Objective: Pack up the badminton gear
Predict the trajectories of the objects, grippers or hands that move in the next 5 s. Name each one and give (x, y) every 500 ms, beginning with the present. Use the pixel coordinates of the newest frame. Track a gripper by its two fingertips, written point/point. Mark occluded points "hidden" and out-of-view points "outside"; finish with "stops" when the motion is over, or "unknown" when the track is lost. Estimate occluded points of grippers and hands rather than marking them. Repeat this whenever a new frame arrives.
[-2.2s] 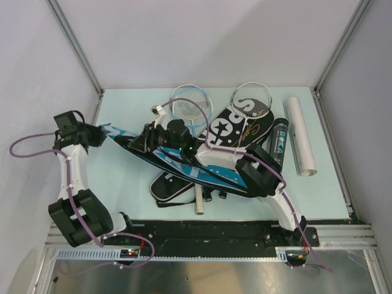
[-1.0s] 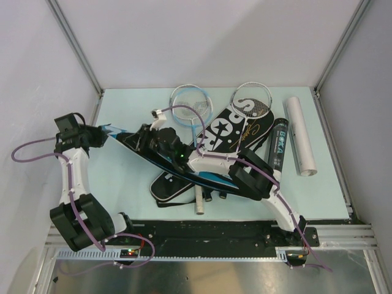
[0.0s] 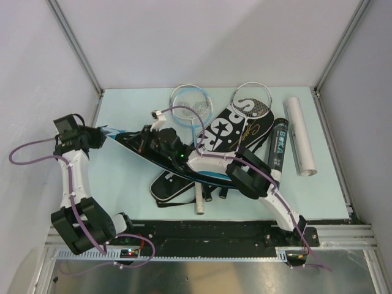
robot's right gripper: (128, 140)/(128, 140) (140, 137)/(140, 137) (126, 137)/(129, 136) (123, 140)/(127, 139) (126, 140)/(129, 140) (127, 139)/(130, 139) (123, 136)/(127, 136) (123, 137)/(124, 137) (127, 139)/(127, 139) (131, 141)/(131, 141) (134, 141)/(134, 141)

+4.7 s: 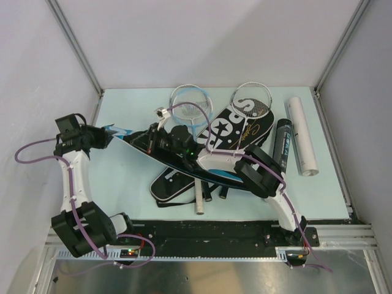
blue racket bag: (187, 160) (186, 159) (184, 156) (181, 151) (179, 147) (180, 146) (179, 145) (178, 144) (177, 143) (175, 141) (167, 136)
robot's left gripper: (113, 132)/(113, 132) (112, 131)/(112, 131) (109, 129)/(109, 129) (105, 125)/(105, 125) (102, 126)/(102, 126) (101, 127)/(101, 127) (100, 128)/(100, 128) (98, 125)/(98, 125) (100, 128)/(100, 128) (100, 127)/(101, 122) (98, 116)/(106, 98)
robot's right gripper: (132, 141)/(132, 141) (136, 142)/(136, 142) (146, 144)/(146, 144) (172, 149)/(172, 149) (219, 154)/(219, 154) (264, 162)/(264, 162) (261, 165)/(265, 167) (219, 155)/(231, 146) (186, 161)/(190, 146) (186, 149)/(186, 149) (188, 143)/(188, 143)

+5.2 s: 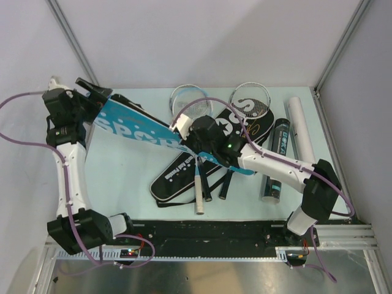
blue racket bag: (164, 134) (157, 131) (150, 134) (142, 135) (133, 134) (150, 127) (168, 120) (183, 123) (183, 141) (184, 146) (185, 152)
robot's left gripper: (100, 106)/(110, 90) (94, 90)/(109, 76) (92, 110)/(109, 97) (89, 124)/(105, 110) (91, 124)/(107, 110) (92, 127)/(109, 113) (79, 108)/(95, 91) (93, 112)/(104, 95) (102, 132)/(110, 116) (107, 132)/(112, 123) (111, 128)/(111, 128)
robot's right gripper: (187, 139)/(187, 139) (173, 138)/(174, 138) (152, 136)/(152, 136) (136, 138)/(137, 138) (135, 138)/(135, 138) (143, 136)/(143, 136) (168, 106)/(168, 106) (203, 131)/(203, 131) (197, 152)/(197, 152) (196, 157)/(196, 157) (194, 161)/(199, 152)

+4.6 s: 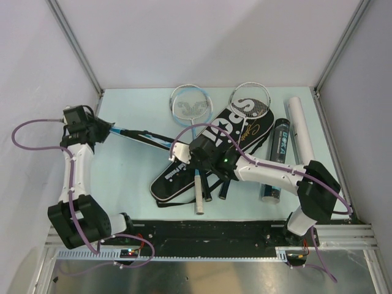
blue racket bag: (185, 148) (185, 153) (185, 159) (178, 153) (177, 151) stops
robot's left gripper: (109, 130)/(112, 125) (112, 130)/(112, 130) (107, 134)/(107, 134) (98, 128)/(98, 128) (98, 129)/(98, 129) (98, 129)/(98, 129) (98, 129)/(98, 129) (98, 130)/(98, 130) (98, 130)/(98, 130) (101, 130)/(101, 130) (108, 130)/(108, 130)
robot's right gripper: (195, 158)/(195, 157) (197, 161)/(205, 149) (228, 164)/(243, 162) (250, 183)/(260, 185) (250, 182)/(259, 185) (253, 176)/(259, 177) (257, 174)/(261, 175) (256, 171)/(256, 171) (238, 169)/(238, 169) (187, 155)/(187, 155) (139, 140)/(139, 140)

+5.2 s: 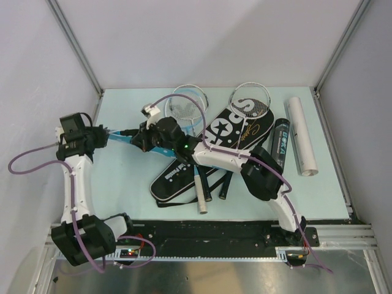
blue racket bag: (177, 150) (183, 154) (188, 158) (186, 160) (184, 163) (183, 164) (182, 165) (182, 165) (182, 165) (182, 165) (181, 162)
blue badminton racket: (190, 142) (190, 142) (190, 142) (189, 142) (189, 142) (189, 142) (189, 142) (192, 141) (193, 141) (190, 142) (188, 131)
robot's left gripper: (108, 131)/(108, 131) (107, 132)/(107, 132) (104, 135)/(104, 135) (104, 150)/(104, 150) (103, 154)/(103, 154) (100, 159)/(100, 159) stops
robot's right gripper: (132, 141)/(132, 141) (138, 146)/(145, 142) (187, 118)/(196, 117) (195, 143)/(203, 143) (188, 142)/(196, 142) (188, 138)/(197, 138) (181, 137)/(188, 136) (182, 140)/(189, 139) (186, 130)/(193, 129) (187, 136)/(193, 135) (189, 134)/(190, 134)

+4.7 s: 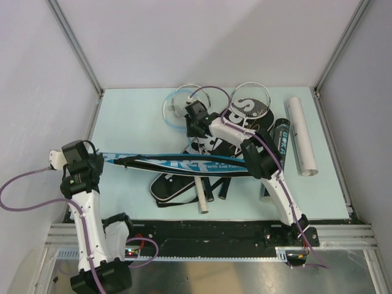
blue racket bag: (182, 165) (180, 160) (178, 156) (176, 151) (179, 160) (183, 168) (183, 171) (181, 165) (179, 161) stops
blue badminton racket: (189, 142) (188, 126) (187, 109) (186, 93) (191, 86) (196, 79) (198, 106) (196, 174) (193, 217) (192, 210) (191, 203)
robot's left gripper: (99, 158)/(99, 158) (98, 159)/(98, 159) (98, 158)/(98, 158) (96, 153)/(96, 153) (99, 151)/(99, 151) (100, 144)/(100, 144) (103, 132)/(103, 132) (106, 121)/(106, 121) (109, 119)/(109, 119) stops
robot's right gripper: (189, 135)/(191, 135) (187, 135)/(190, 135) (188, 135)/(188, 135) (188, 102)/(188, 102) (195, 76)/(195, 76) (200, 61)/(200, 61) (194, 122)/(194, 122) (193, 205)/(193, 205) (188, 217)/(188, 217) (189, 203)/(189, 203) (187, 201)/(187, 201)

